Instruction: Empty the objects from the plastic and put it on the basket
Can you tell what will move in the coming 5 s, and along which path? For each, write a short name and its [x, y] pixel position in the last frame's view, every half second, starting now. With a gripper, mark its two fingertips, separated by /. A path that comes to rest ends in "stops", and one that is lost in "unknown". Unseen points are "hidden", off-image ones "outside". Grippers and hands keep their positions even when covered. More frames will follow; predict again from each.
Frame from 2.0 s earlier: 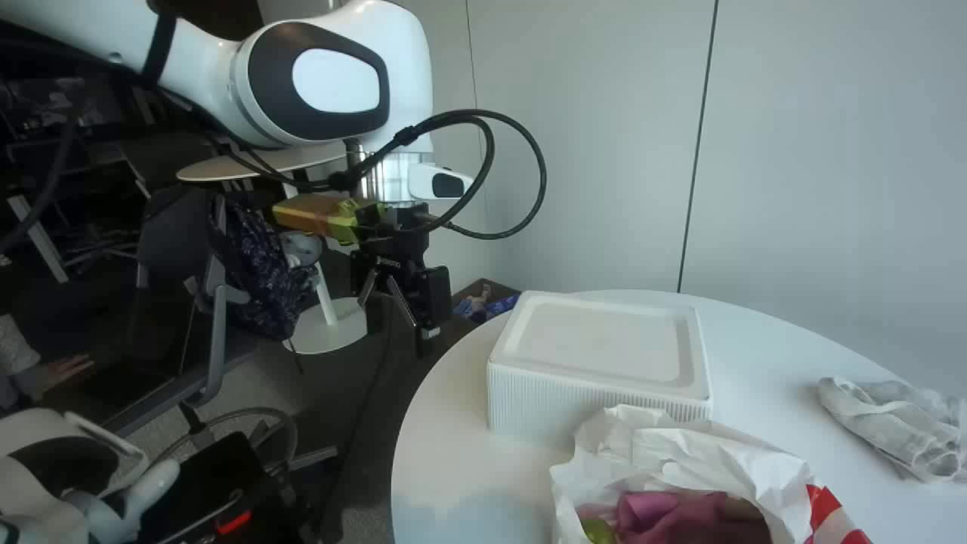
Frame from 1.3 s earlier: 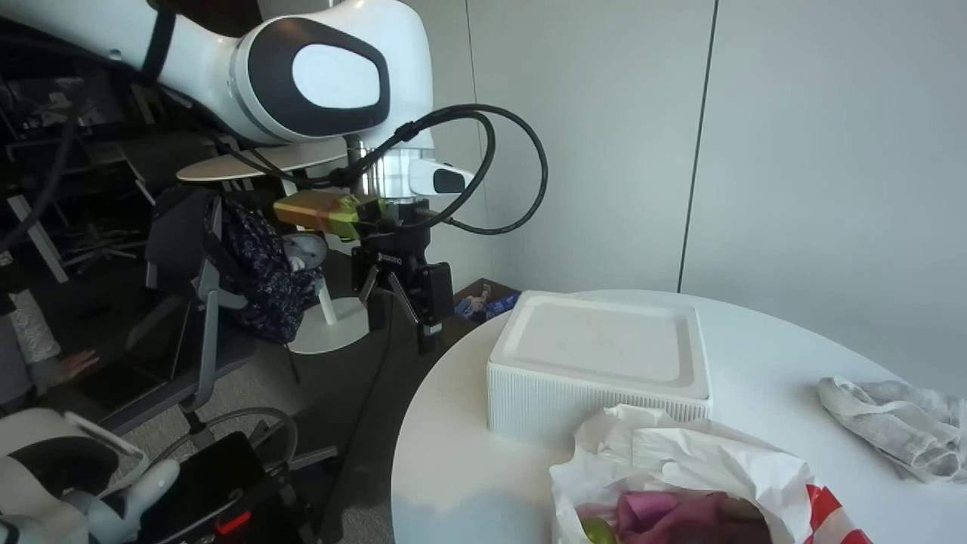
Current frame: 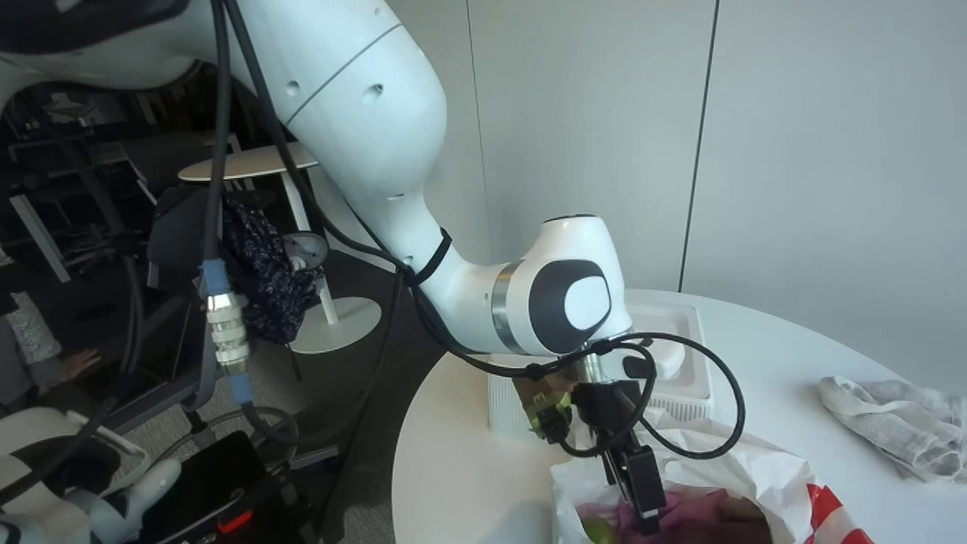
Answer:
brown plush moose: [728, 526] [728, 526] [728, 529] hidden [716, 536] [663, 506] [624, 440] [582, 336] [562, 267] [562, 238] [574, 266]
pink cloth: [674, 520] [674, 520] [674, 526] hidden [647, 535] [621, 532] [580, 492] [535, 409] [520, 351] [521, 326] [521, 326]
gripper: [654, 532]/[621, 486] outside/[646, 522] outside outside outside [648, 519]/[645, 515] [576, 435]/[573, 434] [525, 341]/[521, 338] [503, 229]/[498, 228] [528, 242]/[523, 242] [554, 284]/[549, 285]

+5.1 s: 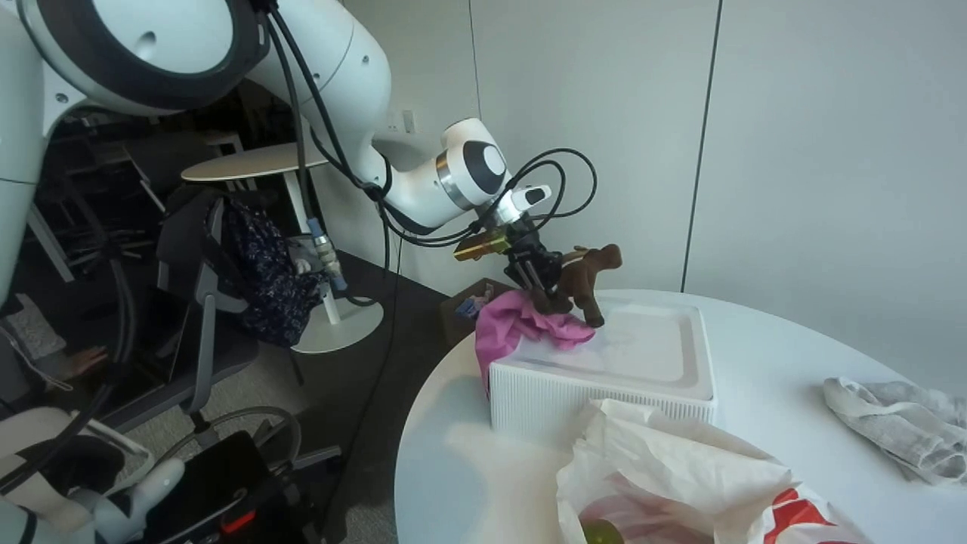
brown plush moose: [579, 281] [576, 308] [574, 316] [574, 316] [574, 316] hidden hidden [574, 316] [574, 316] [574, 314] hidden
white and red plastic bag: [697, 484] [697, 484] [697, 484] [697, 484] [697, 484] [697, 484] [706, 491] [716, 499] [725, 505] [723, 495] [694, 479]
gripper: [558, 303]/[553, 304] [561, 327]/[549, 327] [573, 287]/[543, 284] [626, 311]/[593, 296] [621, 469]/[595, 427] outside/[591, 510] outside/[686, 541] outside outside outside [691, 528]/[689, 527]

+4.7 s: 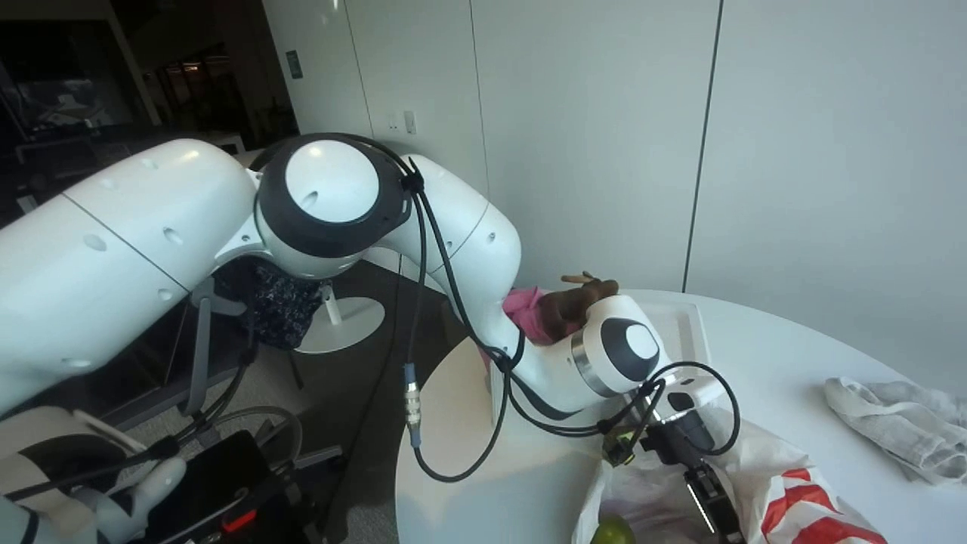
red plush radish with green leaves: hidden [646, 502] [586, 478] [584, 423] [590, 320] [597, 285] [622, 298] [647, 311] [662, 319] stops
white and red plastic bag: [722, 490] [672, 471] [669, 468] stops
gripper: outside [640, 487]/[638, 487] [578, 457]/[575, 456] [581, 390]/[578, 387] [582, 281]/[578, 280] [589, 260]/[582, 257] [623, 260]/[599, 246] [647, 285]/[620, 265] [622, 364]/[605, 337] [634, 477]/[621, 435] [670, 528]/[652, 480]

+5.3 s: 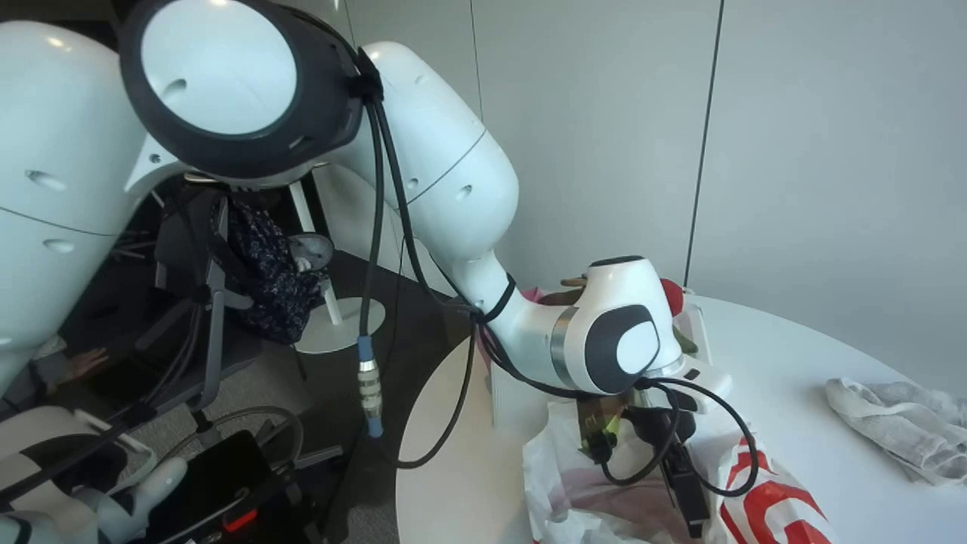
white and red plastic bag: [669, 465] [681, 479] [686, 482] [673, 472] [675, 474] [677, 479] [678, 486] [675, 489] [674, 490] [673, 483] [671, 480]
gripper: [700, 535]/[678, 487] outside outside [710, 518]/[692, 473] outside/[664, 501] outside/[689, 534] outside outside outside outside outside

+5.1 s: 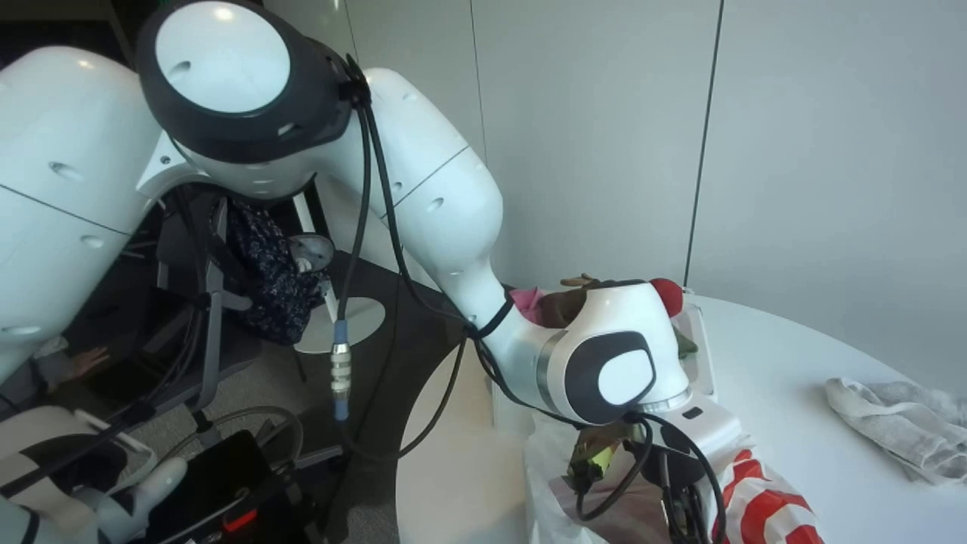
gripper: outside outside outside/[698, 522] outside/[676, 529] outside outside outside outside outside outside outside

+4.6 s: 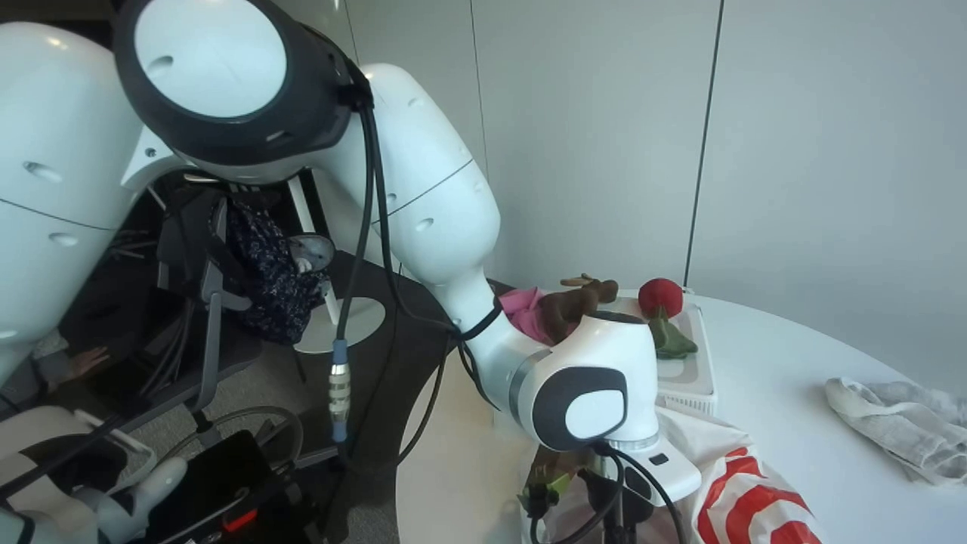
green pear: hidden hidden hidden [603, 461] [550, 439] [499, 421] [489, 463] [478, 505] [468, 509] stops
gripper: outside outside outside/[694, 502] [646, 495]/[625, 450] [569, 450]/[551, 410] [532, 446]/[514, 408] [535, 495]/[517, 457] [508, 525]/[491, 486] [526, 524]/[503, 474] [553, 504]/[536, 452] outside/[505, 503]

